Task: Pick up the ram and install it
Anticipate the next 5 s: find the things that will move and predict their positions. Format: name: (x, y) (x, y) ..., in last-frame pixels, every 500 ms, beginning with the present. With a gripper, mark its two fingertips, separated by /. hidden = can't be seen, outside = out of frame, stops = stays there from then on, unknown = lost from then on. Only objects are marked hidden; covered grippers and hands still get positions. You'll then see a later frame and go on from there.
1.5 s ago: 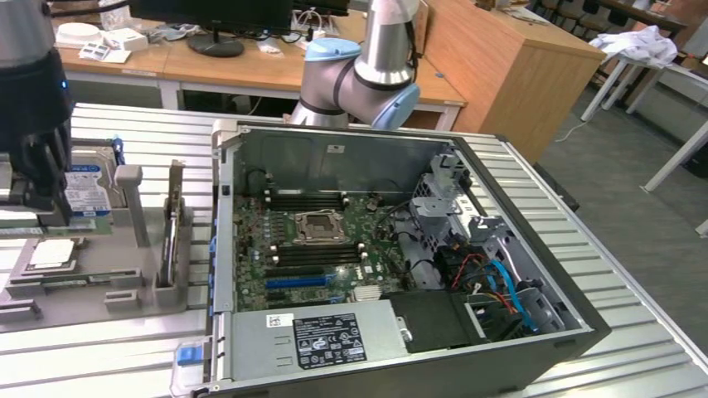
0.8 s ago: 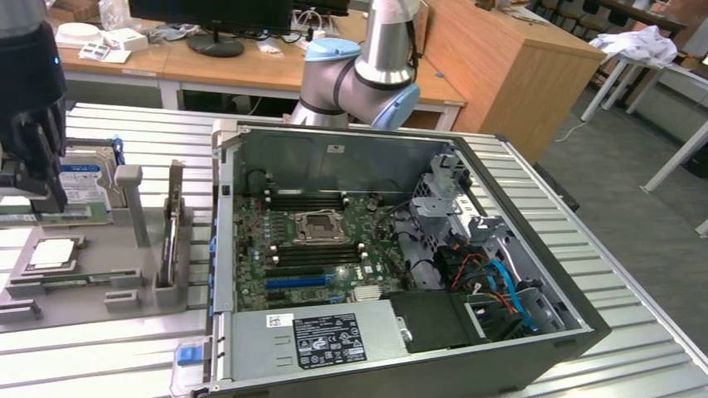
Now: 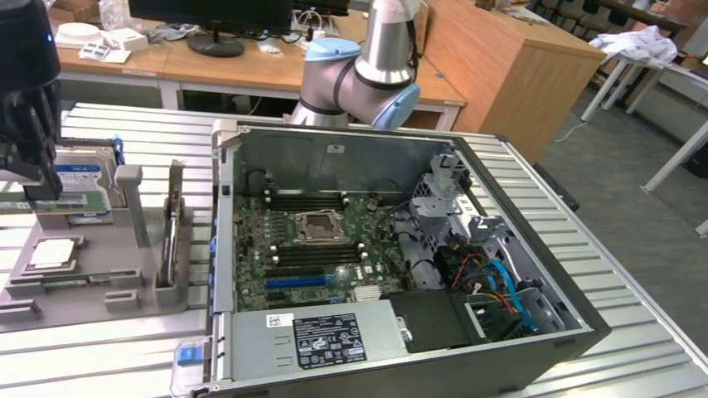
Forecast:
green RAM stick: (34, 202) (28, 195) (21, 187) (15, 180) (16, 178) (20, 178) (24, 178) (33, 178) (49, 179) (66, 179) (82, 180)
gripper: (50, 192)/(49, 194) (46, 183)/(46, 185) (43, 175)/(42, 177) (41, 169)/(40, 171) (40, 167)/(39, 169) (40, 167)/(39, 169) (48, 167)/(47, 169) (61, 168)/(60, 170) (78, 168)/(77, 170) (96, 169)/(95, 171) (115, 170)/(115, 171)

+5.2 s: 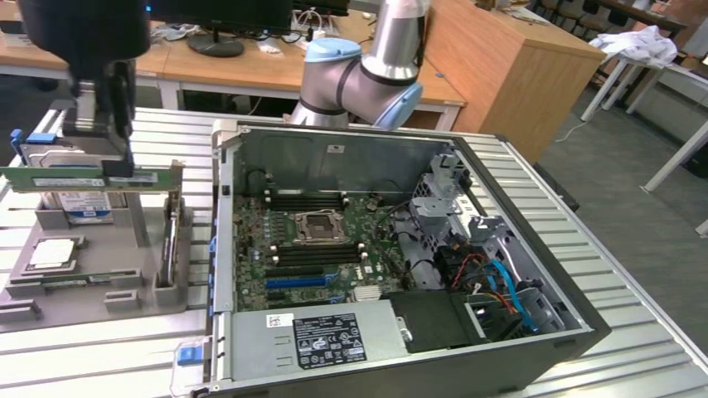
green RAM stick: (88, 180) (108, 180) (130, 181) (154, 181) (171, 182) (188, 182) (205, 183) (223, 184) (240, 184) (256, 185) (271, 185)
gripper: (122, 170)/(122, 172) (141, 170)/(141, 172) (160, 171)/(160, 173) (179, 172)/(179, 174) (196, 173)/(196, 174) (214, 173)/(214, 175) (232, 174)/(232, 176) (249, 175)/(249, 176) (265, 175)/(265, 177) (281, 176)/(281, 177) (296, 176)/(296, 178)

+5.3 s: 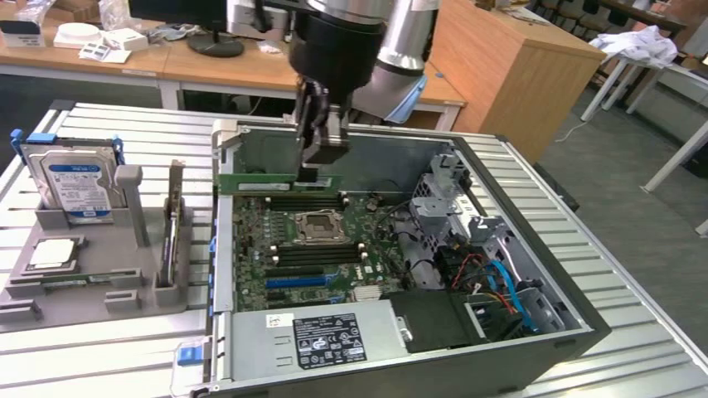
green RAM stick: (280, 185) (297, 186) (309, 186) (322, 186) (336, 187) (347, 187) (353, 187) (354, 187) (353, 180) (351, 176) (348, 171)
gripper: (304, 176)/(305, 178) (320, 177)/(320, 178) (335, 177)/(335, 179) (348, 178)/(348, 179) (360, 178)/(360, 180) (370, 179)/(371, 180) (376, 179)/(376, 180) (375, 177)/(376, 179) (373, 173)/(374, 174) (371, 168)/(372, 170) (369, 164)/(370, 166)

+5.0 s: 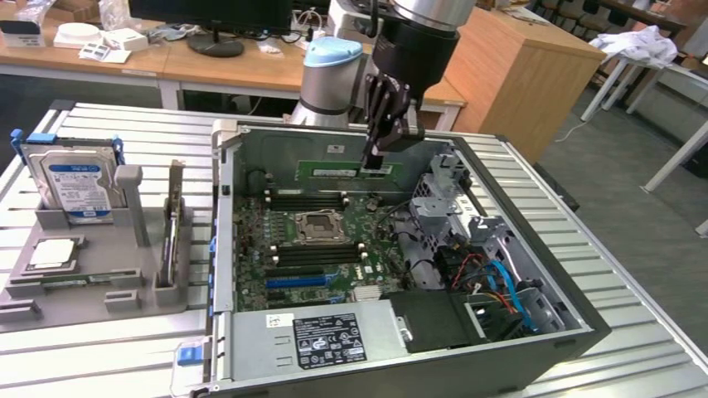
green RAM stick: (348, 171) (348, 167) (346, 163) (345, 160) (343, 158) (343, 157) (342, 159) (341, 162) (339, 166) (338, 170) (336, 174)
gripper: (369, 164)/(370, 166) (367, 161)/(368, 162) (365, 157)/(366, 158) (364, 154)/(364, 155) (362, 151)/(363, 153) (362, 151)/(363, 152) (362, 153)/(362, 154) (361, 157)/(361, 158) (359, 161)/(360, 162) (358, 165)/(358, 166) (357, 168)/(357, 169)

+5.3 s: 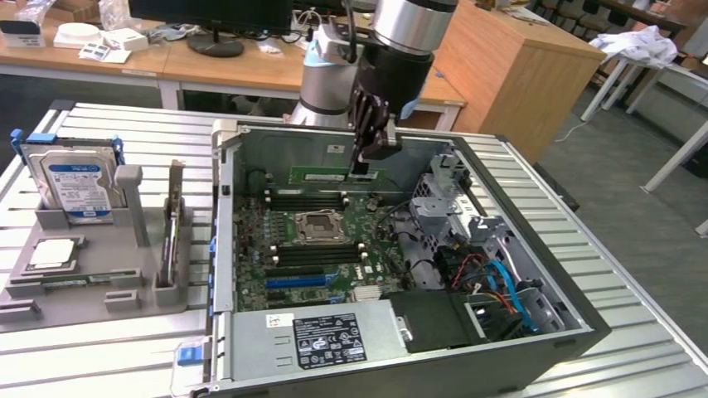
green RAM stick: (335, 176) (334, 179) (333, 182) (332, 184) (332, 186) (332, 187) (330, 189) (329, 192) stops
gripper: (356, 170)/(356, 172) (355, 174)/(355, 175) (353, 177)/(354, 179) (352, 180)/(353, 181) (352, 181)/(352, 182) (352, 181)/(352, 183) (351, 184)/(351, 186) (350, 189)/(350, 190) stops

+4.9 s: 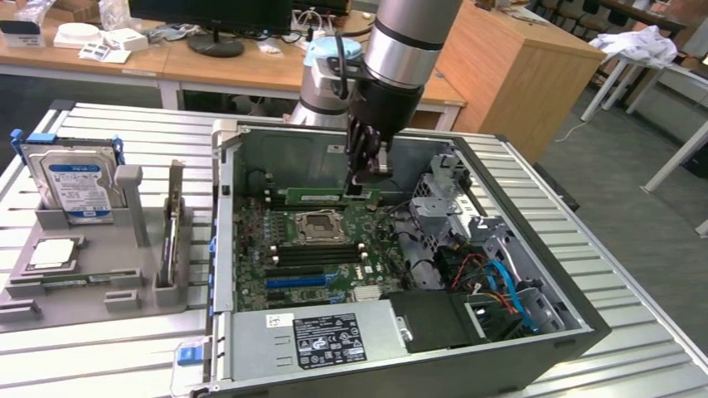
green RAM stick: (329, 197) (329, 198) (329, 199) (329, 200) (329, 200) (330, 201) (329, 202) (329, 206) (329, 209) stops
gripper: (350, 191)/(351, 192) (351, 192)/(351, 194) (351, 194)/(352, 195) (352, 195)/(352, 196) (352, 195)/(352, 197) (352, 196)/(352, 197) (352, 196)/(352, 198) (351, 200)/(351, 202) (351, 204)/(351, 206) stops

